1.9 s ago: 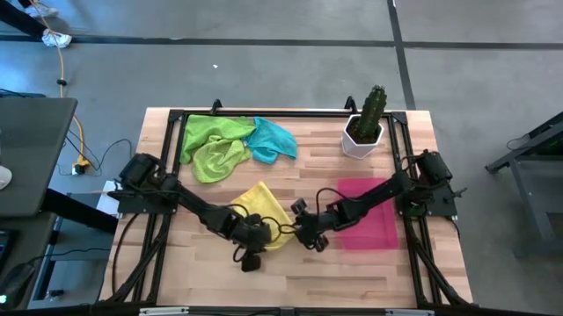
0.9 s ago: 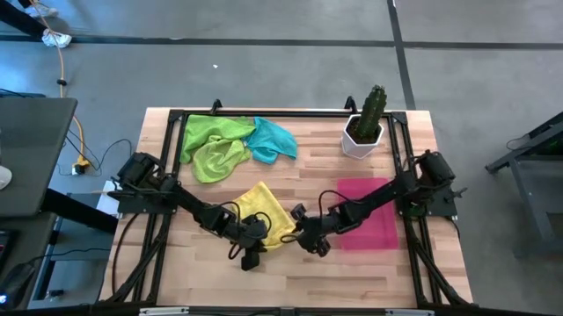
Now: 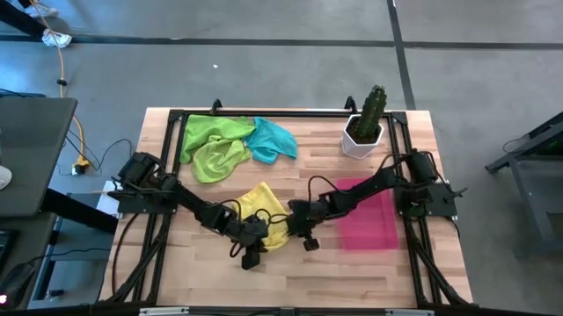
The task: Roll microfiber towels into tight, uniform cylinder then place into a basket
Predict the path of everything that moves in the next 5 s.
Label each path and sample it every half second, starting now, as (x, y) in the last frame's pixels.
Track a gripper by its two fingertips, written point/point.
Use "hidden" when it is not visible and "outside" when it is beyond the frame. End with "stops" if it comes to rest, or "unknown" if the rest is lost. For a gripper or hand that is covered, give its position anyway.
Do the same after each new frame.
robot's left gripper: (265, 253)/(265, 253) (264, 262)/(264, 262) (265, 258)/(265, 259) (255, 246)/(255, 246) stops
robot's right gripper: (291, 237)/(291, 236) (293, 241)/(293, 241) (286, 231)/(286, 231) (282, 226)/(282, 226) (284, 227)/(281, 220) (285, 237)/(281, 230) (285, 242)/(281, 235) (285, 237)/(281, 229) stops

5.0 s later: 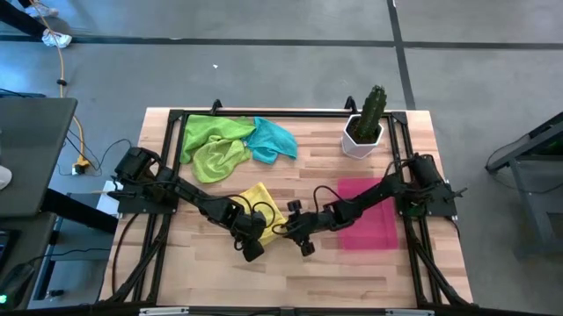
robot's left gripper: (254, 245)/(254, 245) (255, 246)/(255, 246) (256, 248)/(256, 250) (243, 238)/(243, 243) (259, 240)/(258, 246) (258, 235)/(258, 241) (260, 228)/(260, 239) (256, 230)/(257, 240) (255, 237)/(255, 238) stops

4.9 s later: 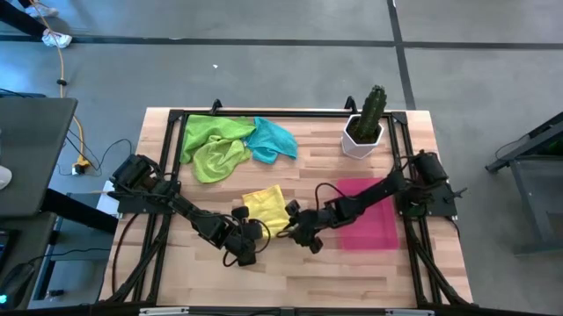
yellow microfiber towel: (267, 213) (266, 213) (266, 220) (266, 222) (261, 219) (261, 219) (260, 218) (259, 216) stops
robot's left gripper: (255, 237)/(255, 238) (256, 241)/(256, 242) (255, 248)/(256, 249) (251, 245)/(251, 245) (246, 243)/(247, 243) (246, 242)/(247, 243) (246, 242)/(247, 243) (247, 242)/(247, 243) (247, 242)/(247, 243) (247, 242)/(247, 243) (249, 247)/(249, 248)
robot's right gripper: (288, 237)/(284, 230) (288, 233)/(286, 228) (288, 237)/(288, 236) (284, 234)/(284, 234) (283, 236)/(281, 230) (289, 240)/(287, 234) (279, 244)/(277, 238) (277, 237)/(275, 232) (277, 238)/(272, 225) (274, 233)/(269, 220) (273, 224)/(272, 222)

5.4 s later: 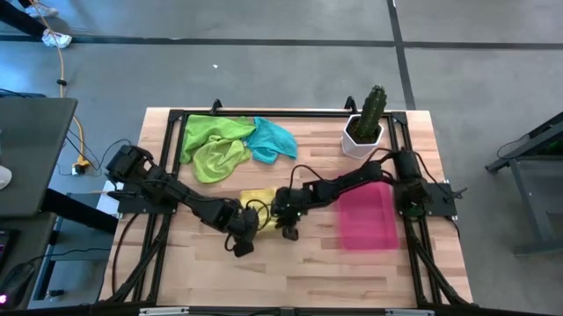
robot's left gripper: (246, 232)/(247, 234) (247, 230)/(247, 235) (254, 233)/(254, 239) (258, 235)/(258, 246) (255, 228)/(255, 238) (254, 227)/(255, 237) (260, 233)/(260, 244) (257, 234)/(257, 244) (257, 229)/(257, 239) (255, 236)/(255, 239) (255, 237)/(255, 238)
robot's right gripper: (281, 229)/(281, 228) (286, 232)/(287, 232) (286, 229)/(286, 229) (286, 229)/(286, 229) (285, 229)/(286, 229) (285, 229)/(285, 229) (285, 229)/(286, 229) (285, 229)/(285, 229) (285, 229)/(285, 229) (285, 229)/(284, 224) (288, 242)/(285, 237)

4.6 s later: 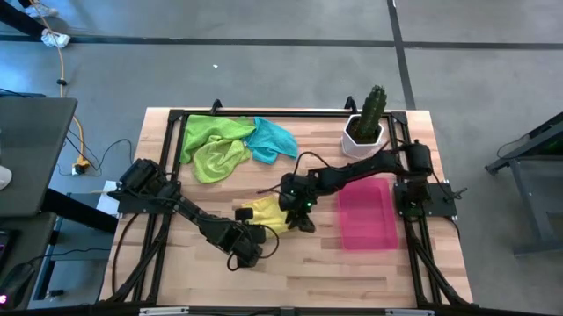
yellow microfiber towel: (266, 216) (266, 216) (266, 216) (266, 215) (266, 214) (266, 214) (266, 213) (267, 212) (268, 213) (273, 218) (277, 213)
robot's left gripper: (255, 237)/(255, 238) (255, 237)/(255, 238) (255, 237)/(255, 238) (257, 234)/(257, 235) (257, 233)/(257, 234) (257, 234)/(257, 235) (258, 234)/(258, 235) (261, 234)/(261, 235) (258, 232)/(259, 235) (258, 224)/(259, 233) (269, 226)/(270, 236)
robot's right gripper: (289, 231)/(287, 225) (287, 243)/(284, 238) (288, 243)/(283, 236) (288, 237)/(283, 227) (286, 232)/(282, 223) (286, 229)/(282, 220) (284, 223)/(281, 214) (287, 221)/(285, 216) (288, 224)/(288, 224) (291, 228)/(291, 228) (295, 221)/(295, 221)

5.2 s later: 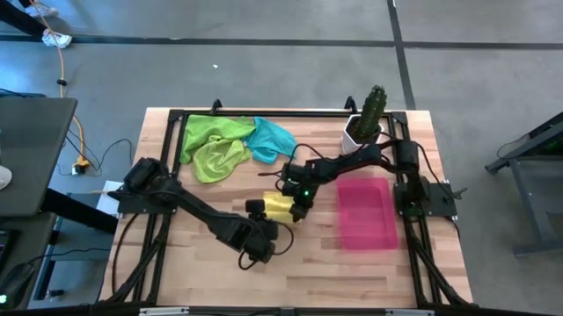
yellow microfiber towel: (280, 209) (281, 208) (281, 214) (281, 219) (282, 221) (282, 221) (281, 222) (280, 225) stops
robot's left gripper: (269, 220)/(270, 229) (268, 207)/(268, 216) (267, 233)/(267, 236) (264, 236)/(264, 236) (262, 240)/(262, 240) (264, 239)/(264, 239) (265, 239)/(265, 239) (265, 242)/(265, 242) (263, 251)/(263, 252) (260, 242)/(260, 243) (260, 241)/(260, 242)
robot's right gripper: (296, 223)/(296, 222) (296, 223)/(296, 223) (296, 223)/(296, 223) (298, 224)/(296, 219) (298, 231)/(295, 226) (297, 239)/(294, 230) (293, 240)/(289, 230) (292, 236)/(290, 231) (292, 245)/(291, 245) (288, 234)/(287, 234) (295, 238)/(291, 230)

